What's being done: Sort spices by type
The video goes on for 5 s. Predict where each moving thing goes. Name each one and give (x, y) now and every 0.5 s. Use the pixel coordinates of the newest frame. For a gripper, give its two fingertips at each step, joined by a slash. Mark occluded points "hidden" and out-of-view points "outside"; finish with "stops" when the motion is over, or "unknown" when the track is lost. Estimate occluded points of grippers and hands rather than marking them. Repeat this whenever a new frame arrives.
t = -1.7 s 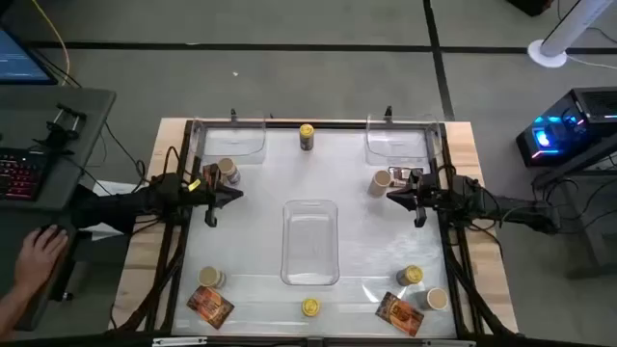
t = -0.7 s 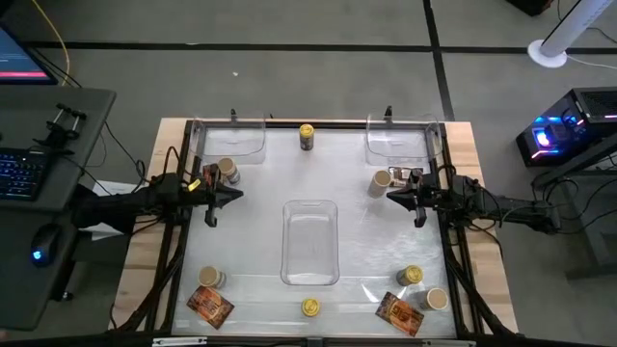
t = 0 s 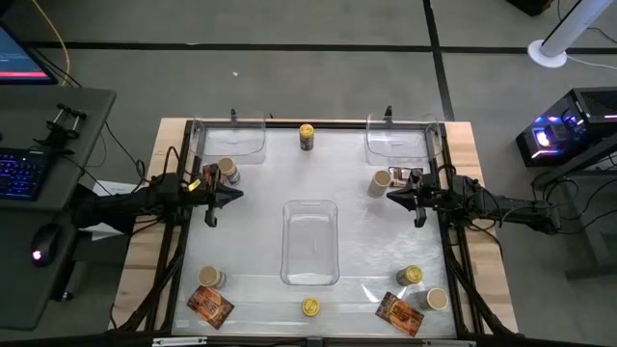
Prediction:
robot's right gripper: (386, 195)/(386, 195) (386, 195)/(386, 195) (386, 195)/(386, 195) (386, 195)/(386, 195) (396, 175)/(396, 175) (390, 153)/(392, 150) (374, 160)/(394, 153) (373, 177)/(394, 171) (373, 184)/(393, 177) stops

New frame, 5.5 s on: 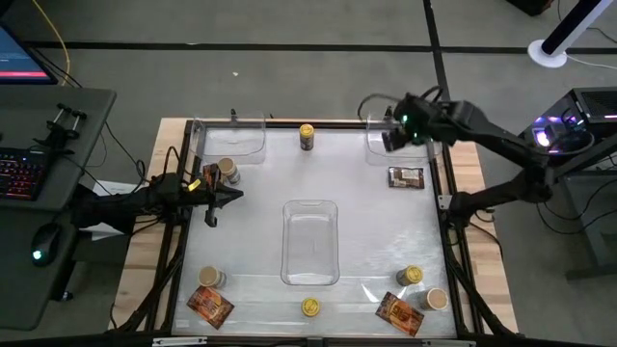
robot's right gripper: (393, 137)/(410, 132) (412, 126)/(428, 124) (409, 123)/(425, 123) (408, 123)/(425, 124) (407, 122)/(428, 122) (400, 113)/(416, 115) (400, 126)/(400, 126) (409, 125)/(409, 125) (418, 126)/(418, 126) (383, 151)/(383, 151) (406, 245)/(414, 236)

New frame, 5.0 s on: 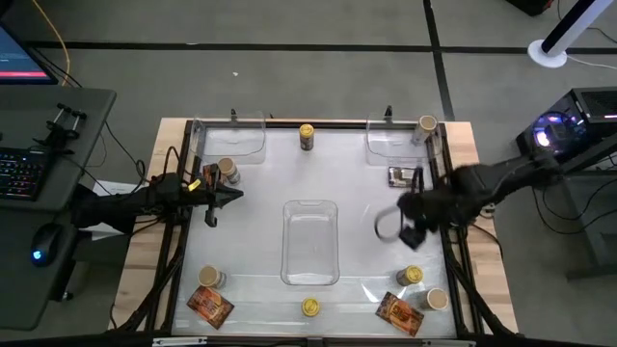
robot's right gripper: (406, 245)/(414, 236) (435, 293)/(446, 272) (435, 304)/(448, 283) (426, 310)/(437, 289) (432, 308)/(443, 283) (427, 311)/(439, 288) (430, 307)/(444, 285) (428, 309)/(443, 287) (429, 311)/(444, 289) (432, 309)/(445, 293) (445, 317)/(453, 298)

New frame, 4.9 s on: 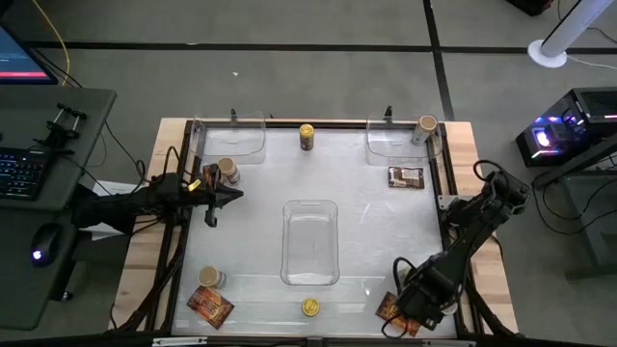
robot's right gripper: (442, 316)/(452, 298) (408, 275)/(417, 258) (378, 144)/(395, 136) (402, 130)/(420, 128) (401, 136)/(417, 133) (400, 131)/(418, 128) (397, 127)/(415, 124) (395, 117)/(413, 113) (410, 143)/(411, 142) (402, 143)/(402, 143) (407, 136)/(407, 136)

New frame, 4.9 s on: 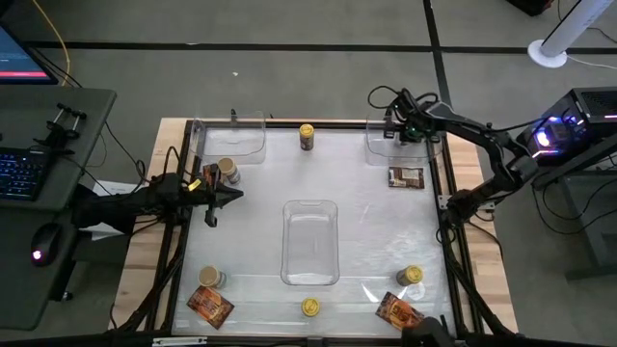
robot's left gripper: (243, 194)/(243, 194) (243, 194)/(243, 194) (243, 194)/(243, 194) (243, 194)/(243, 194) (243, 194)/(243, 194) (233, 180)/(233, 180) (216, 151)/(216, 151) (252, 223)/(251, 229) (208, 251)/(209, 270) (201, 260)/(202, 279) (203, 255)/(203, 281)
robot's right gripper: (406, 137)/(406, 137) (407, 132)/(407, 132) (405, 133)/(405, 133) (405, 127)/(405, 127) (370, 164)/(370, 164) (357, 206)/(357, 206) (357, 206)/(357, 206) (369, 206)/(369, 206) stops

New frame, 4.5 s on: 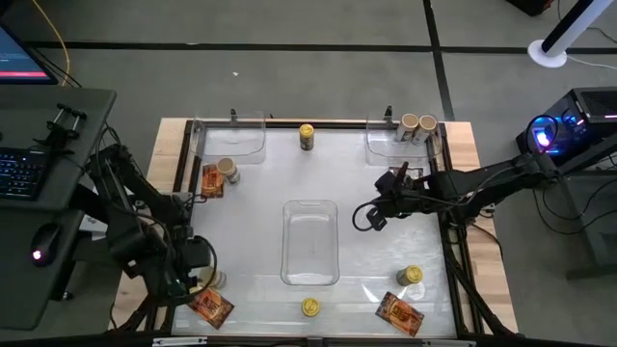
spice jar with wooden lid: (212, 278) (212, 278) (212, 278) (212, 278) (212, 278) (212, 278) (214, 277) (239, 217) (291, 154) (322, 163) (335, 169)
robot's left gripper: (201, 260)/(202, 279) (203, 255)/(203, 281) (203, 255)/(208, 281) (212, 261)/(213, 288) (207, 262)/(209, 289) (209, 266)/(211, 292) (211, 266)/(214, 282) (232, 201)/(241, 213) (281, 145)/(289, 157) (320, 151)/(323, 164) (334, 153)/(338, 173)
robot's right gripper: (371, 202)/(371, 202) (371, 202)/(371, 202) (371, 201)/(371, 201) (371, 201)/(371, 201) (371, 200)/(371, 200) (371, 200)/(371, 200) (371, 199)/(371, 199) (369, 194)/(369, 194) (351, 167)/(351, 167) (343, 151)/(343, 151) (366, 133)/(366, 133)

